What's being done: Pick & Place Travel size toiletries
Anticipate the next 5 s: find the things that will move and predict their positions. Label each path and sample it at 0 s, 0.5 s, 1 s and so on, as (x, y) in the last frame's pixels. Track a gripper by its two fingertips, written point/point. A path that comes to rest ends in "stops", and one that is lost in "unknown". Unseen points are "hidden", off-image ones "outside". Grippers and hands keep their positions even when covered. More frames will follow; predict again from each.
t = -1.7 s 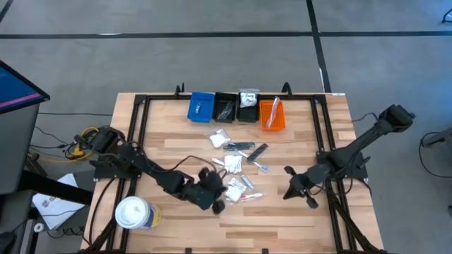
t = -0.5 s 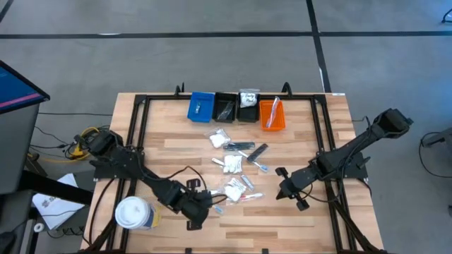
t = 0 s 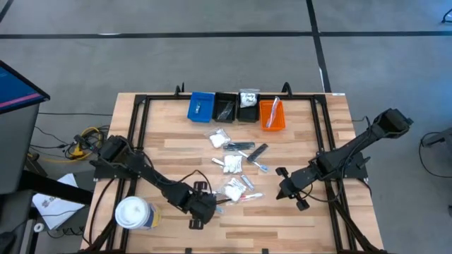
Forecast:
wrapped blue toothbrush: (210, 202) (211, 201) (213, 200) (214, 198) (220, 181) (237, 169) (240, 174) (244, 180) (247, 183) (248, 184) (250, 184)
robot's left gripper: (207, 203)/(207, 211) (211, 200)/(210, 208) (211, 198)/(210, 206) (210, 203)/(209, 205) (220, 186)/(221, 188) (240, 172)/(240, 174) (243, 180)/(243, 182) (244, 184)/(243, 185) (250, 180)/(250, 180) stops
robot's right gripper: (277, 199)/(277, 199) (277, 199)/(277, 199) (277, 199)/(277, 199) (277, 199)/(277, 199) (275, 200)/(275, 200) (276, 190)/(276, 190) (272, 162)/(271, 162) (266, 182)/(261, 179) (257, 187)/(252, 184) (256, 187)/(251, 183) (254, 185)/(251, 182)

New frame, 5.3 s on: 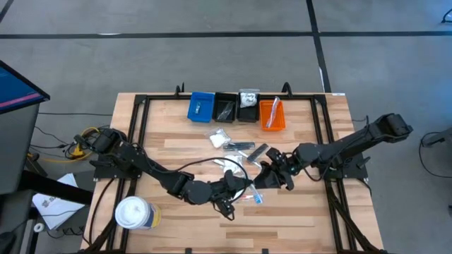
wrapped blue toothbrush: (251, 185) (251, 186) (251, 187) (251, 187) (252, 186) (252, 186) (252, 184) (254, 174) (263, 145) (275, 107) (271, 107)
robot's left gripper: (253, 179)/(253, 180) (254, 181)/(253, 181) (254, 180)/(253, 180) (253, 181)/(253, 181) (254, 180)/(254, 181) (255, 182)/(254, 183) (254, 180)/(253, 181) (244, 172)/(245, 176) (227, 167)/(231, 177) (226, 158)/(230, 167) (227, 160)/(231, 169)
robot's right gripper: (253, 185)/(250, 182) (254, 188)/(251, 186) (252, 187)/(251, 187) (255, 195)/(254, 193) (255, 192)/(252, 189) (255, 190)/(253, 189) (253, 188)/(253, 188) (254, 182)/(254, 182) (262, 129)/(262, 129) (275, 111)/(275, 111) (275, 113)/(275, 113)

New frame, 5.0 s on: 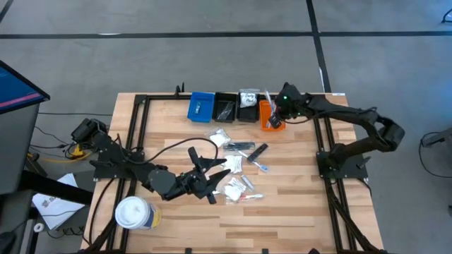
robot's right gripper: (275, 113)/(275, 113) (272, 117)/(272, 117) (270, 116)/(271, 115) (271, 116)/(276, 110) (275, 129)/(276, 129) (276, 125)/(276, 125) (268, 136)/(268, 136) (275, 157)/(275, 157) (274, 159)/(275, 153) (263, 157)/(264, 148) (260, 150)/(260, 143)

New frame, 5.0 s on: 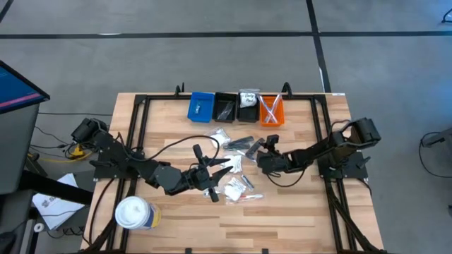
wrapped black comb: (255, 148) (255, 148) (255, 146) (254, 143) (253, 140) (251, 140) (251, 140) (249, 140) (248, 140) (246, 140) (244, 139)
wrapped blue and white toothbrush: (251, 159) (251, 159) (250, 157) (249, 153) (248, 152) (247, 151) (247, 151) (247, 150) (245, 151) (243, 150) (241, 149)
robot's right gripper: (260, 150)/(260, 143) (262, 155)/(263, 147) (262, 148)/(262, 141) (261, 140)/(261, 133) (257, 139)/(257, 135) (255, 141)/(254, 137) (255, 141)/(254, 138) (253, 142)/(252, 136) (254, 145)/(253, 136) (248, 141)/(247, 134) (247, 135)/(247, 131)

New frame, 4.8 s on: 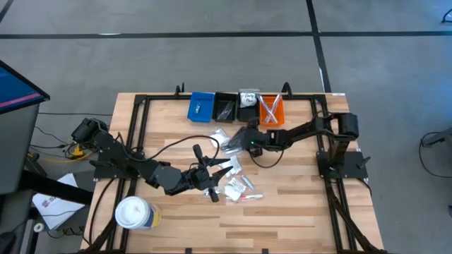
wrapped black comb: (244, 139) (244, 139) (244, 139) (246, 141) (252, 149) (254, 150) (257, 150) (258, 153) (260, 157) (262, 161) (258, 165)
robot's left gripper: (231, 159)/(233, 165) (231, 159)/(233, 165) (231, 159)/(233, 165) (231, 159)/(233, 165) (231, 159)/(233, 165) (231, 159)/(233, 165) (231, 157)/(233, 163) (237, 158)/(238, 164) (245, 157)/(246, 164) (246, 161)/(246, 169) (246, 156)/(246, 170)
robot's right gripper: (246, 137)/(245, 131) (246, 136)/(245, 132) (246, 134)/(246, 134) (247, 139)/(246, 139) (247, 147)/(247, 147) (254, 147)/(254, 147) (262, 150)/(262, 150) (267, 155)/(267, 155) (266, 160)/(266, 160) (267, 164)/(267, 164) (264, 164)/(264, 164)

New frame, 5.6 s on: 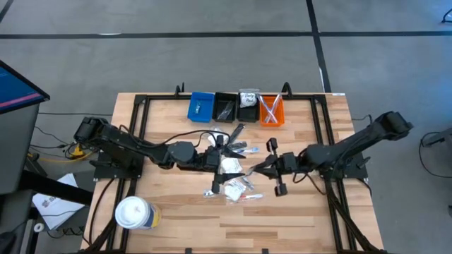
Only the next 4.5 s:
wrapped black comb: (252, 169) (250, 168) (249, 165) (248, 161) (248, 160) (249, 161) (251, 160) (253, 169) (255, 173) (258, 170)
robot's left gripper: (246, 158)/(246, 174) (246, 159)/(245, 175) (246, 159)/(245, 174) (245, 151)/(246, 164) (246, 159)/(246, 159) (246, 162)/(246, 162) (246, 162)/(246, 162) (246, 163)/(246, 163) (242, 164)/(242, 164) (242, 171)/(242, 171)
robot's right gripper: (251, 169)/(251, 169) (251, 169)/(251, 169) (252, 164)/(252, 164) (252, 162)/(252, 162) (252, 164)/(252, 164) (252, 168)/(251, 161) (251, 163)/(250, 153) (250, 156)/(250, 156) (260, 172)/(260, 172) (278, 177)/(278, 171)

